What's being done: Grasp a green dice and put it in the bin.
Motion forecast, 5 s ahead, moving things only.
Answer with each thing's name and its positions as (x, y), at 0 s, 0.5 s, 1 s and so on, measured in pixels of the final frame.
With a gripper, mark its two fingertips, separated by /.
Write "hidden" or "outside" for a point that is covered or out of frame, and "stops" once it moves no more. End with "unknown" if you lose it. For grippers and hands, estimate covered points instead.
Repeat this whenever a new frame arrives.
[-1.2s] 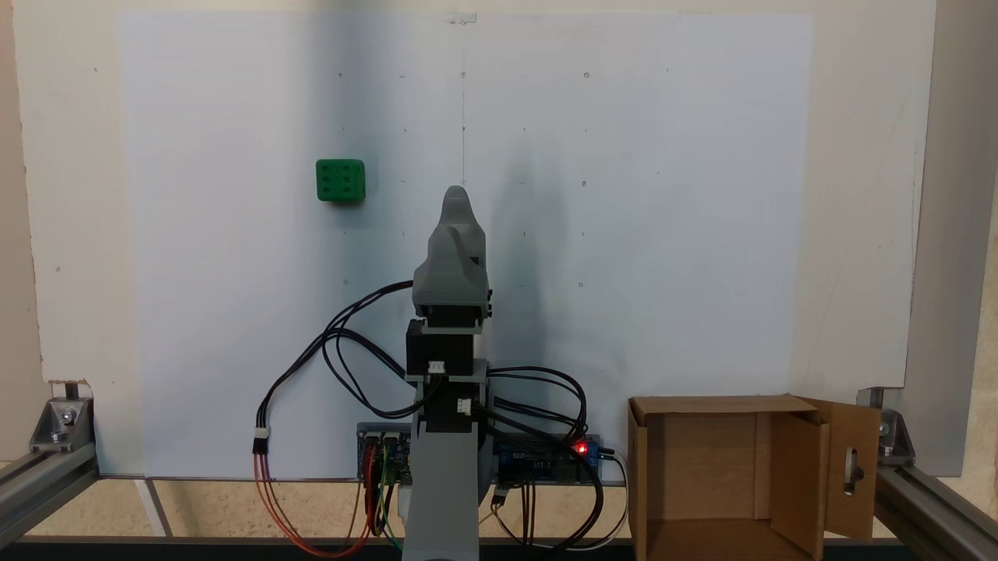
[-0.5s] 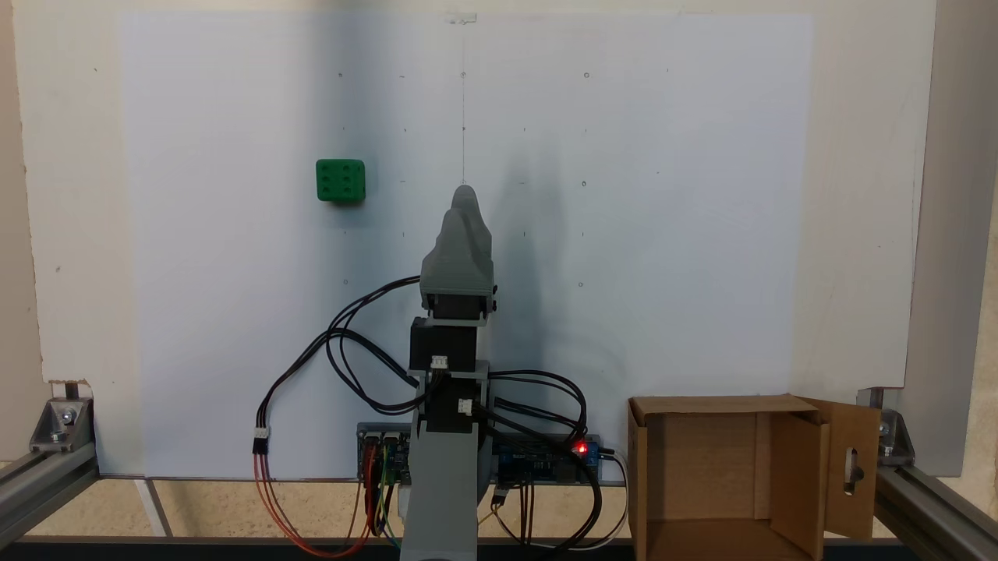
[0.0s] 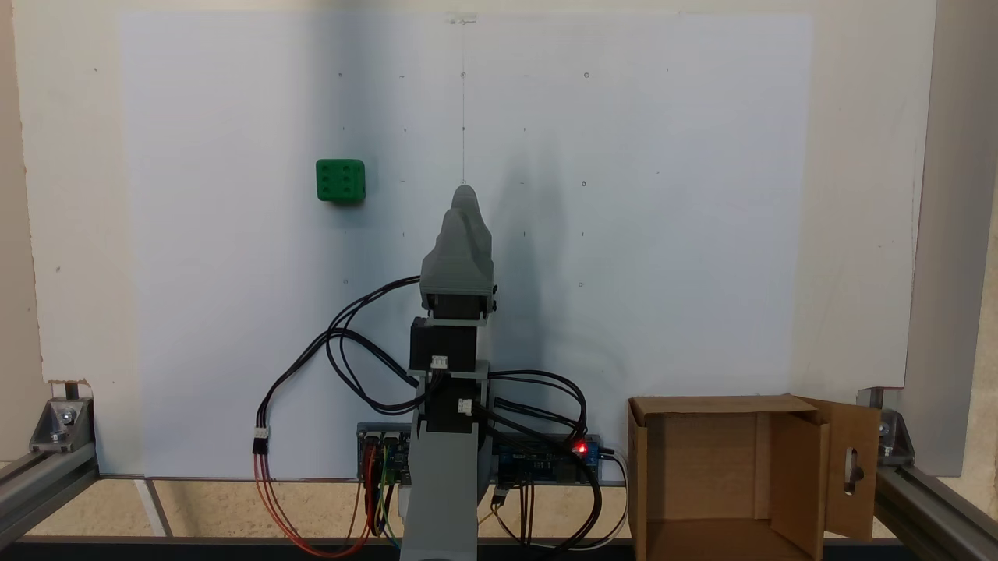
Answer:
gripper: (440, 250)/(451, 222) (442, 227)/(453, 209) (428, 112)/(441, 135) (336, 113)/(354, 177) (308, 109)/(322, 182) (269, 99)/(283, 172) (299, 122)/(304, 190) (289, 114)/(294, 182) (293, 115)/(298, 179) (307, 113)/(309, 175) (319, 124)/(319, 171)

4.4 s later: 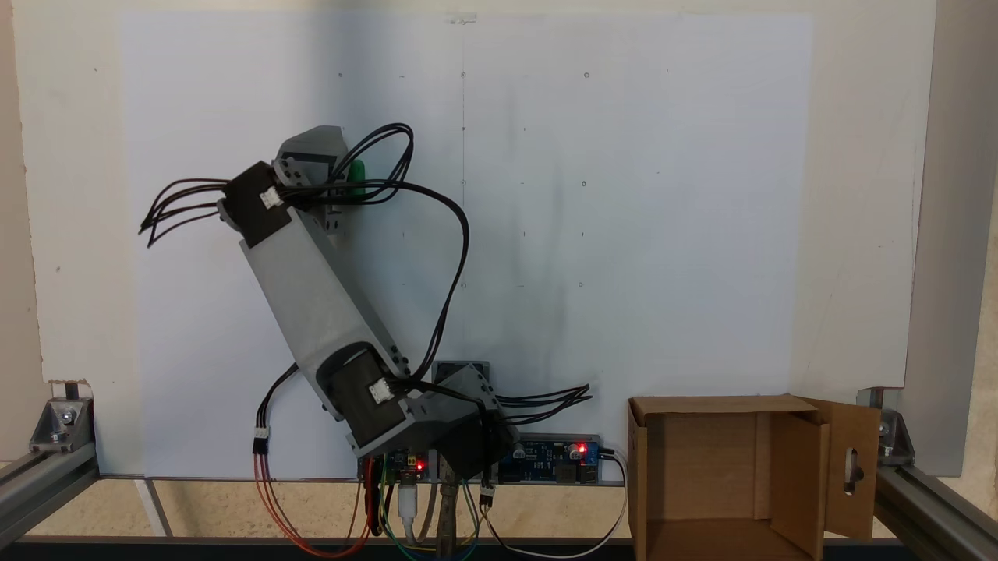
green dice: (340, 179) (341, 182) (342, 184) hidden (671, 235) (730, 387) (712, 464) (719, 468) stops
gripper: (301, 113)/(304, 176) (318, 114)/(318, 172) (320, 139)/(320, 169) (328, 114)/(322, 147) (684, 136)/(652, 152) (846, 390)/(807, 390) (794, 482)/(760, 484) (826, 498)/(764, 502) (943, 400)/(862, 395) (553, 60)/(532, 113) (434, 145)/(438, 180)

